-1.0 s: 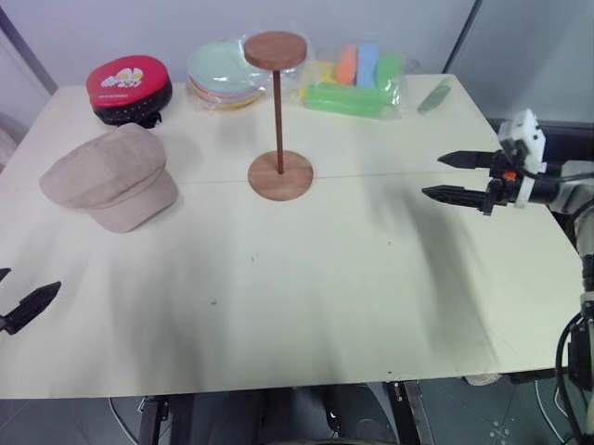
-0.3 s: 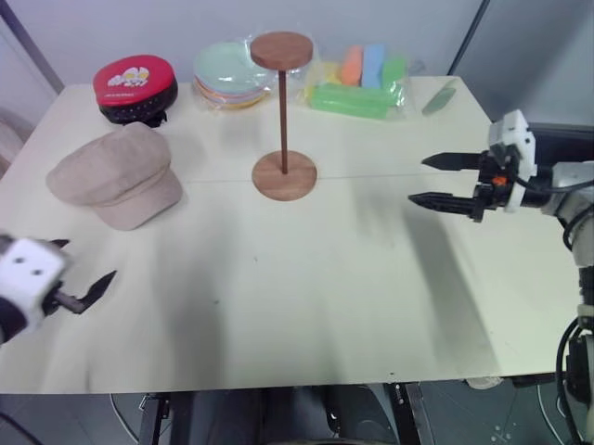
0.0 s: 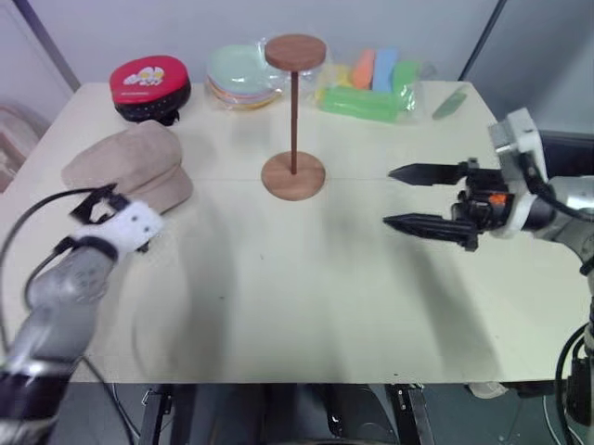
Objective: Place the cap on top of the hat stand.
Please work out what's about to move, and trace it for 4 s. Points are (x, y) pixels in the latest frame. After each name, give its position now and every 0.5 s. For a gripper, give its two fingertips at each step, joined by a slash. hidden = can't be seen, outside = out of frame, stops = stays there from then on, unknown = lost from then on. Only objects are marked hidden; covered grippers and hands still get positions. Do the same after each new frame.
beige cap: (128, 170) (130, 169) (127, 164) (168, 64) (314, 46) (300, 94) (300, 96) stops
left gripper: (117, 184)/(158, 221) (147, 172)/(171, 198) (150, 179)/(155, 184) (170, 77)/(174, 83) (303, 75)/(301, 82) (296, 106)/(297, 115) (249, 136)/(265, 184) (177, 159)/(201, 198) (148, 147)/(175, 182)
right gripper: (388, 174)/(382, 220) (379, 164)/(369, 212) (384, 159)/(372, 206) (435, 130)/(414, 174) (461, 122)/(435, 161) (450, 138)/(421, 177) (425, 163)/(393, 206) (379, 149)/(348, 195) (412, 146)/(379, 189)

